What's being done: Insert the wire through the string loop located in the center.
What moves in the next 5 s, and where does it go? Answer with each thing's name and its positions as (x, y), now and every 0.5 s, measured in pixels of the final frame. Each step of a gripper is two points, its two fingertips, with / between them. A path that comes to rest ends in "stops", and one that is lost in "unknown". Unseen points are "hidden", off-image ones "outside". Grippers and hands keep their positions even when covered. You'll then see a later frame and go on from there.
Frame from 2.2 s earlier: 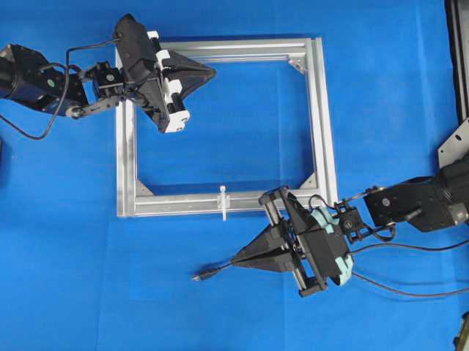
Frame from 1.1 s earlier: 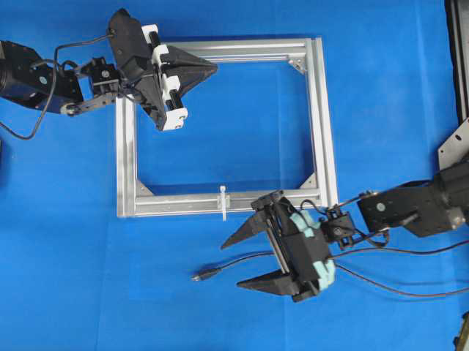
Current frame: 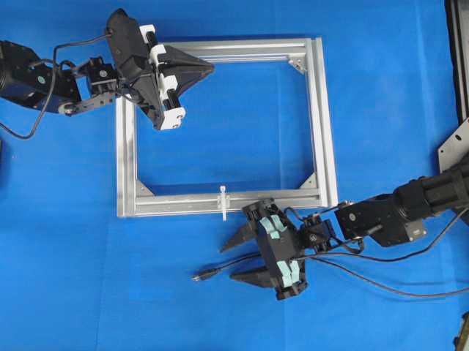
black wire with plug: (332, 264) (332, 263) (332, 261) (332, 259) (332, 259) (332, 259) (334, 258) (345, 251) (357, 241) (356, 225) (354, 212)
robot's right gripper: (229, 277)/(223, 257) (228, 267)/(227, 266) (227, 266)/(227, 264) (229, 264)/(229, 263) (230, 264)/(229, 263) (229, 264)/(229, 263) (230, 264)/(229, 263) (253, 257)/(252, 256) (275, 250)/(274, 248) (267, 220)/(266, 219) (263, 196)/(262, 195)

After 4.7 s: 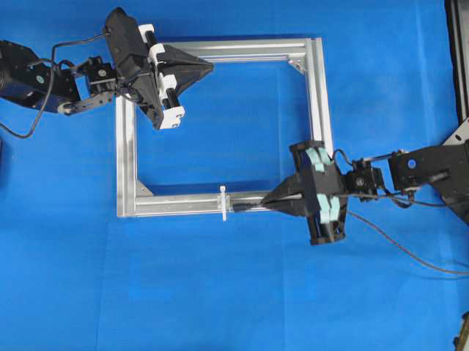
black wire with plug: (355, 215) (354, 209) (354, 209) (354, 209) (354, 209) (347, 213) (336, 220) stops
robot's left gripper: (209, 71)/(210, 74) (209, 70)/(210, 73) (208, 71)/(210, 74) (208, 71)/(210, 74) (208, 71)/(209, 74) (208, 71)/(210, 74) (208, 71)/(210, 74) (208, 71)/(210, 74) (207, 111)/(208, 115) (201, 182)/(201, 185) (202, 196)/(201, 199)
robot's right gripper: (264, 205)/(264, 203) (263, 196)/(262, 195) (263, 196)/(263, 195) (262, 196)/(262, 195) (262, 196)/(262, 195) (254, 197)/(253, 196) (229, 201)/(229, 199) stops

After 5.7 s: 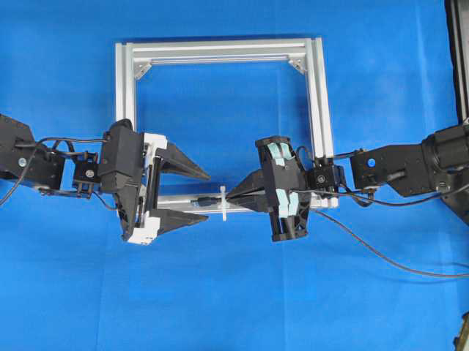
black wire with plug: (335, 221) (335, 221) (335, 222) (335, 222) (335, 222) (335, 222) (335, 222) (335, 222) (335, 221) (334, 221) (310, 235)
robot's left gripper: (203, 175)/(199, 224) (203, 176)/(200, 222) (202, 177)/(200, 222) (202, 177)/(199, 222) (202, 178)/(200, 222) (203, 178)/(201, 223) (202, 181)/(201, 220) (201, 197)/(201, 204) (201, 197)/(201, 204) (199, 195)/(199, 202) (162, 189)/(161, 196)
robot's right gripper: (228, 201)/(228, 199) (228, 201)/(228, 199) (229, 202)/(228, 201) (229, 204)/(229, 202) (229, 203)/(228, 202) (228, 203)/(228, 202) (228, 204)/(228, 202) (228, 203)/(228, 201) (228, 203)/(228, 202) (231, 233)/(225, 189) (245, 237)/(238, 195)

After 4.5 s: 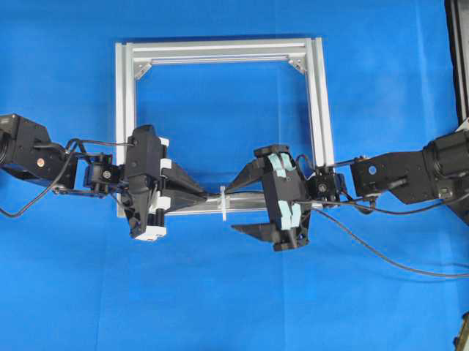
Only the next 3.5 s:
black wire with plug: (334, 221) (309, 235) (283, 238) (278, 243) (281, 245) stops
robot's left gripper: (199, 195)/(199, 202) (159, 188)/(159, 195) (112, 192)/(111, 199) (101, 196)/(100, 203) (102, 178)/(95, 221) (112, 179)/(103, 223) (109, 177)/(98, 222) (109, 177)/(99, 222)
robot's right gripper: (231, 234)/(225, 189) (245, 238)/(238, 195) (247, 238)/(239, 195) (247, 238)/(239, 195) (247, 237)/(240, 194) (247, 237)/(240, 193) (247, 234)/(240, 188) (247, 234)/(240, 188)

